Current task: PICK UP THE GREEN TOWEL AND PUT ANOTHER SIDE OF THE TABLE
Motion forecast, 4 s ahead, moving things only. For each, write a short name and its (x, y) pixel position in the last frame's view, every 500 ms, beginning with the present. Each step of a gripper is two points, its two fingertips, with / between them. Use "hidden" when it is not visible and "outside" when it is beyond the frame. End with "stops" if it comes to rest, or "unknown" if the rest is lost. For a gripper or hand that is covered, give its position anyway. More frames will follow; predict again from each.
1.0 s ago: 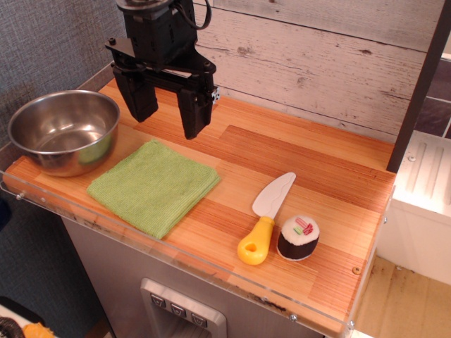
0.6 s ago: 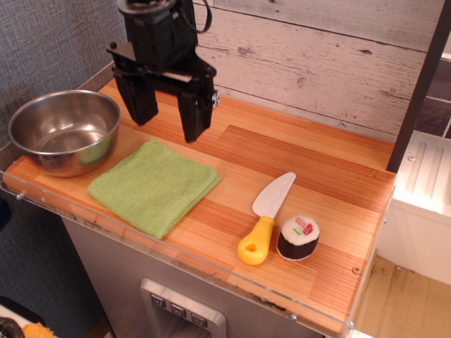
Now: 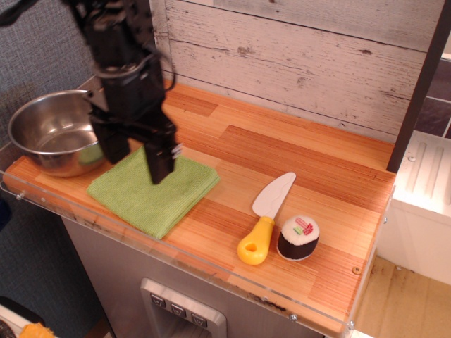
green folded towel: (154, 187) (154, 188) (155, 189) (169, 178) (183, 168) (215, 147) (234, 132) (240, 129) (242, 129)
black robot gripper: (120, 160)/(161, 180) (116, 181)/(148, 203) (126, 194)/(157, 219) (143, 185)/(173, 209) (159, 175)/(188, 199) (193, 154)/(224, 175) (213, 139)/(247, 156) (216, 108)/(254, 124) (211, 63)/(254, 80)

